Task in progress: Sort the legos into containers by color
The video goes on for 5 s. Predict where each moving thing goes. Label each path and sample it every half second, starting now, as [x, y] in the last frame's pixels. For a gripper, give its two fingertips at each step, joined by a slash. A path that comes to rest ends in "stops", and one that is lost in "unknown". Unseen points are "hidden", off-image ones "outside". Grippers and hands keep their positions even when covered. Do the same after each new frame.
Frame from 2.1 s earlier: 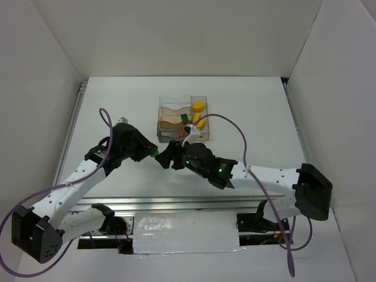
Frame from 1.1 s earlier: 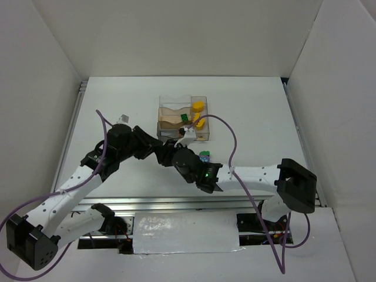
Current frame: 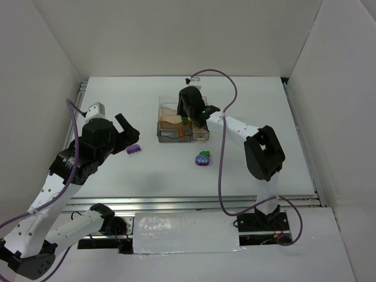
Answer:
purple rectangular lego brick: [133, 149] [133, 149] hidden [133, 149] [133, 149] [133, 149] hidden [162, 140] [177, 150] hidden [186, 132]
robot's left gripper: [119, 141]/[138, 132] [116, 153]/[136, 146] [119, 152]/[139, 145] [122, 151]/[138, 141] [126, 154]/[136, 139] [127, 155]/[135, 143] [133, 157]/[136, 153] [162, 144]/[166, 142] [178, 152]/[182, 155] [176, 150]/[184, 158] [148, 146]/[167, 146]
robot's right gripper: [178, 108]/[183, 108] [182, 116]/[187, 116] [183, 116]/[194, 116] [192, 130]/[206, 128] [192, 144]/[205, 142] [194, 150]/[206, 146] [193, 150]/[206, 147] [191, 144]/[203, 144] [174, 144]/[187, 146] [173, 147]/[180, 148] [185, 120]/[191, 122]

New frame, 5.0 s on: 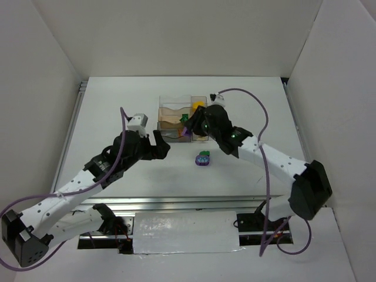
purple rectangular lego brick: [186, 132] hidden hidden [179, 106] stops
green square lego brick: [204, 153] [204, 153] [204, 153] [204, 153] [204, 153] hidden hidden hidden hidden [197, 172] hidden
robot's left gripper: [151, 145]/[169, 146] [123, 152]/[143, 152] [127, 154]/[147, 155] [127, 153]/[148, 156] [127, 153]/[148, 155] [171, 156]/[190, 160] [196, 156]/[213, 161] [196, 157]/[210, 160] [188, 163]/[199, 173] [190, 164]/[198, 178] [186, 161]/[195, 176]
robot's right gripper: [185, 123]/[191, 125] [178, 95]/[185, 96] [181, 89]/[187, 89] [177, 91]/[190, 91] [194, 95]/[214, 99] [230, 128]/[249, 135] [240, 136]/[259, 143] [236, 140]/[256, 146] [235, 137]/[253, 142] [192, 159]/[207, 159] [185, 173]/[192, 172]

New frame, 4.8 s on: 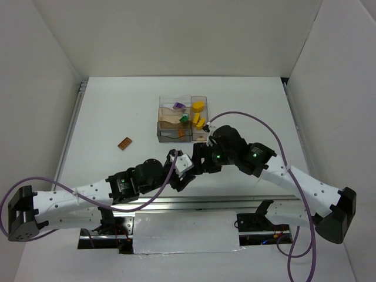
rounded purple lego with blue print: hidden hidden [190, 170] [196, 164] [201, 157] [201, 154] [203, 159] [205, 162] [204, 162] [201, 165] [197, 165]
green square lego brick: hidden hidden hidden [200, 154] [204, 149] [207, 147] [212, 151] [215, 154] [214, 154] [211, 156] [207, 157]
robot's left gripper: [187, 161]/[195, 176] [185, 162]/[194, 177] [188, 158]/[197, 173] [191, 156]/[200, 172] [188, 171]/[188, 171] [181, 155]/[194, 173] [189, 146]/[199, 160] [198, 156]/[202, 163] [200, 157]/[202, 164] [195, 158]/[198, 166] [193, 161]/[196, 169]
robot's right gripper: [186, 172]/[198, 170] [182, 172]/[188, 171] [187, 166]/[192, 165] [191, 163]/[196, 162] [200, 153]/[206, 152] [202, 152]/[207, 149] [207, 158]/[208, 151] [205, 161]/[204, 153] [205, 161]/[204, 153] [203, 163]/[202, 155] [201, 166]/[199, 159]

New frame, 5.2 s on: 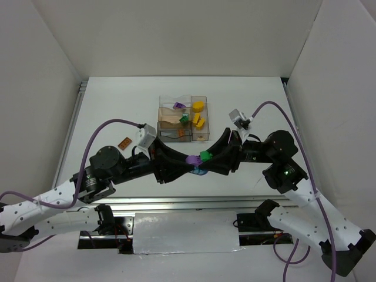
rounded purple lego with blue print: [196, 164] [191, 159] [187, 153] [178, 144] [173, 136] [170, 100] hidden hidden [170, 105] stops
green square lego brick: [206, 156] [199, 152] [202, 149] [215, 148] [222, 138] stops
robot's left gripper: [191, 158]/[194, 166] [185, 154]/[189, 160] [180, 145]/[185, 149] [171, 139]/[177, 140] [164, 133]/[171, 134] [163, 96]/[170, 94] [166, 94]/[173, 92] [162, 96]/[171, 93] [154, 95]/[171, 90] [131, 112]/[151, 106] [117, 142]/[138, 140]
robot's right gripper: [199, 164]/[198, 156] [194, 157]/[193, 151] [191, 147]/[191, 143] [193, 138]/[193, 138] [205, 131]/[214, 133] [218, 140]/[231, 143] [223, 150]/[236, 153] [221, 151]/[235, 155] [219, 148]/[235, 154] [221, 131]/[236, 136] [220, 130]/[233, 139]

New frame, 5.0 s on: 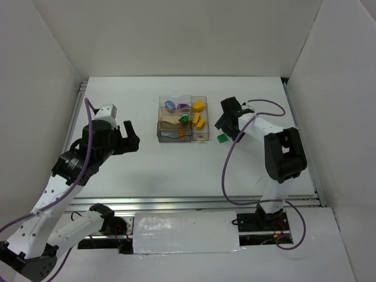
green square lego brick: [222, 138] [222, 138] [222, 138] hidden hidden hidden hidden [167, 121] stops
robot's left gripper: [118, 141]/[139, 139] [116, 149]/[137, 148] [116, 148]/[137, 148] [111, 148]/[132, 146] [104, 148]/[125, 144] [104, 148]/[126, 143] [105, 148]/[127, 144] [104, 147]/[125, 143] [100, 149]/[119, 140] [115, 150]/[127, 135] [119, 150]/[129, 136]
robot's right gripper: [220, 129]/[233, 139] [217, 134]/[226, 142] [218, 137]/[224, 142] [201, 119]/[208, 123] [172, 109]/[179, 109] [175, 116]/[182, 116] [173, 116]/[184, 115] [170, 118]/[183, 116] [166, 125]/[183, 123] [186, 152]/[202, 147] [190, 163]/[204, 158]

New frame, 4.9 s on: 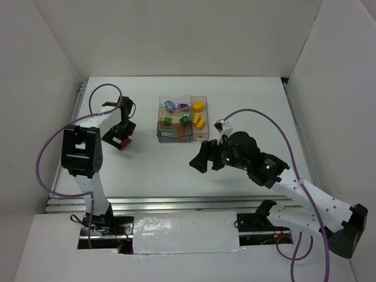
flat orange lego plate: [125, 143] [125, 143] [125, 143] [125, 143] [125, 143] hidden hidden hidden hidden [172, 134] [172, 134]
robot's left gripper: [120, 150]/[129, 135] [116, 150]/[127, 137] [116, 147]/[126, 136] [116, 147]/[128, 134] [118, 149]/[129, 139] [123, 143]/[134, 135] [158, 110]/[172, 106] [167, 124]/[181, 123] [164, 126]/[180, 125] [155, 122]/[175, 119] [81, 128]/[101, 114]
robot's right gripper: [190, 163]/[205, 157] [188, 164]/[203, 159] [188, 164]/[203, 159] [187, 164]/[202, 159] [187, 164]/[202, 159] [190, 161]/[205, 156] [202, 154]/[218, 152] [203, 156]/[220, 154] [203, 156]/[220, 154] [207, 153]/[225, 152] [249, 132]/[272, 137]

